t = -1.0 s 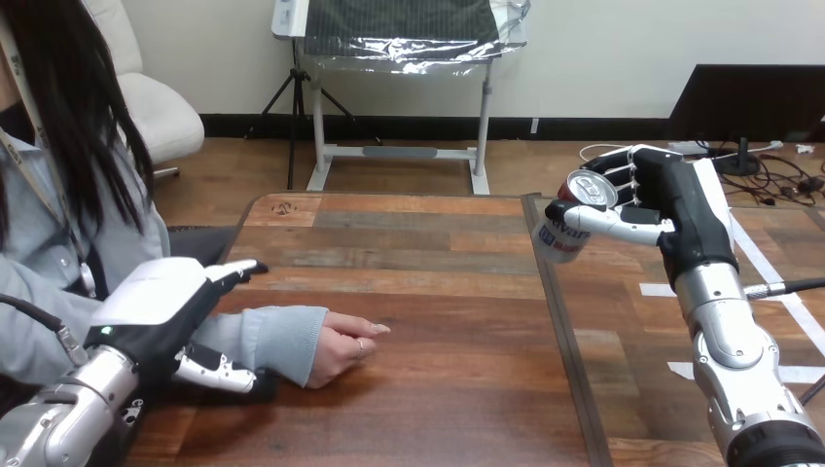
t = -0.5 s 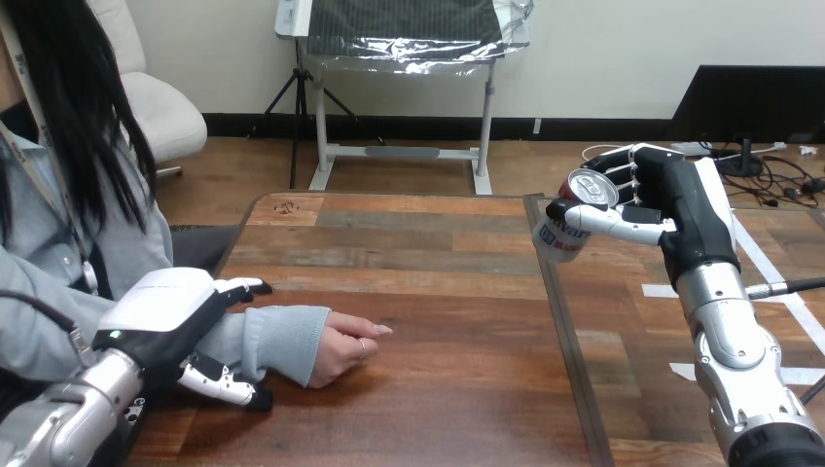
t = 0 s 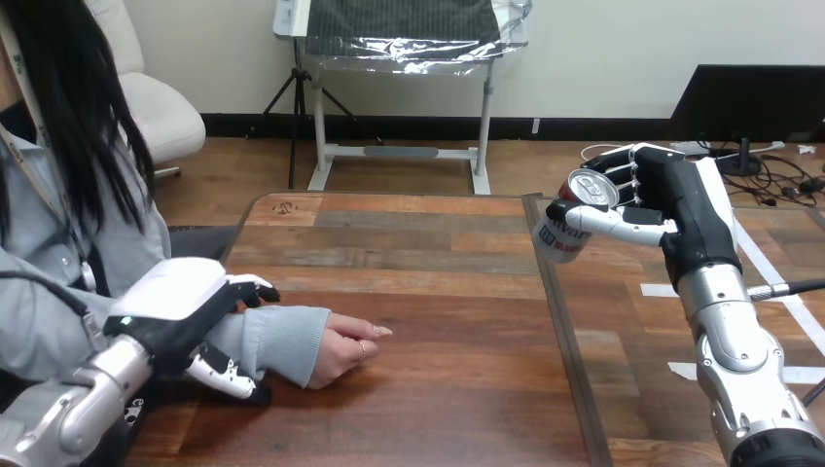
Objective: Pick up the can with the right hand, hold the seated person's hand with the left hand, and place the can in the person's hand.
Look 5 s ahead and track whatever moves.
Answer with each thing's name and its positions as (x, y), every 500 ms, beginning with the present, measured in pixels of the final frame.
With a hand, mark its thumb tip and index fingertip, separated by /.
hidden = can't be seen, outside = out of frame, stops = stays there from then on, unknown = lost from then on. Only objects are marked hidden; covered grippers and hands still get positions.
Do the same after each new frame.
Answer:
red and white drink can: (574, 217) (570, 215) (567, 218) (562, 227) (557, 236) (554, 246) (549, 257) (538, 268) (514, 281) (501, 286) (492, 289)
left robot hand: (267, 397)/(278, 297) (267, 393)/(286, 302) (269, 388)/(289, 305) (273, 383)/(286, 305) (278, 377)/(283, 306) (282, 376)/(284, 305) (284, 380)/(287, 305) (289, 383)/(296, 307) (305, 380)/(314, 303) (323, 369)/(330, 290) (337, 360)/(344, 280)
right robot hand: (547, 210)/(581, 169) (544, 209)/(578, 167) (541, 213)/(574, 170) (537, 222)/(568, 179) (533, 231)/(563, 189) (530, 241)/(558, 198) (526, 253)/(551, 210) (514, 264)/(536, 222) (490, 278)/(511, 234) (476, 283)/(496, 237) (467, 288)/(485, 240)
person's hand: (391, 332)/(378, 347) (392, 334)/(379, 349) (394, 335)/(381, 350) (395, 335)/(382, 350) (397, 335)/(384, 350) (398, 337)/(385, 350) (398, 336)/(388, 351) (400, 323)/(401, 349) (412, 295)/(445, 355) (425, 275)/(474, 350) (435, 262)/(494, 338)

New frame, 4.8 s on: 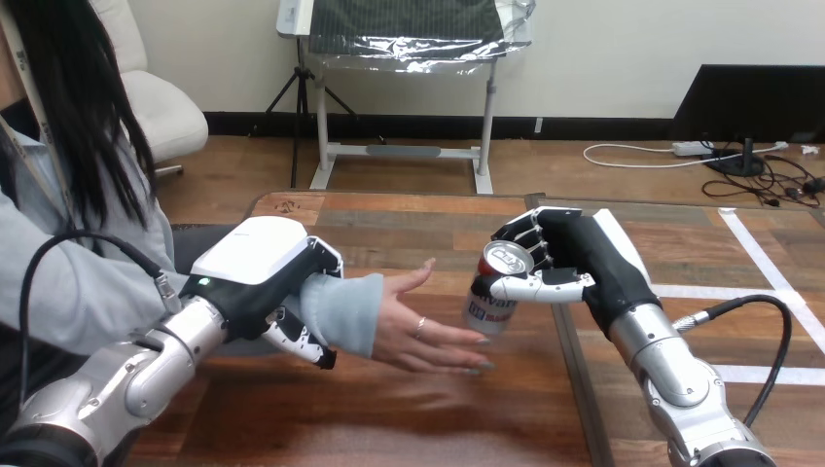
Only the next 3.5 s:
red and white drink can: (498, 289) (483, 290) (457, 286) (444, 284) (443, 280) (442, 275) (442, 269) (443, 259)
left robot hand: (333, 362)/(340, 283) (343, 357)/(351, 277) (347, 356)/(354, 276) (349, 354)/(356, 275) (351, 352)/(358, 273) (355, 350)/(360, 271) (357, 347)/(364, 267) (363, 345)/(374, 255)
right robot hand: (473, 286)/(491, 240) (458, 290)/(476, 241) (427, 289)/(443, 236) (414, 291)/(429, 233) (412, 289)/(428, 230) (411, 285)/(427, 224) (412, 279)/(427, 219) (404, 289)/(415, 208)
person's hand: (432, 262)/(489, 339) (440, 262)/(501, 337) (436, 264)/(495, 329) (434, 265)/(481, 318) (434, 264)/(473, 309) (434, 260)/(473, 304) (434, 257)/(473, 300) (434, 251)/(474, 293)

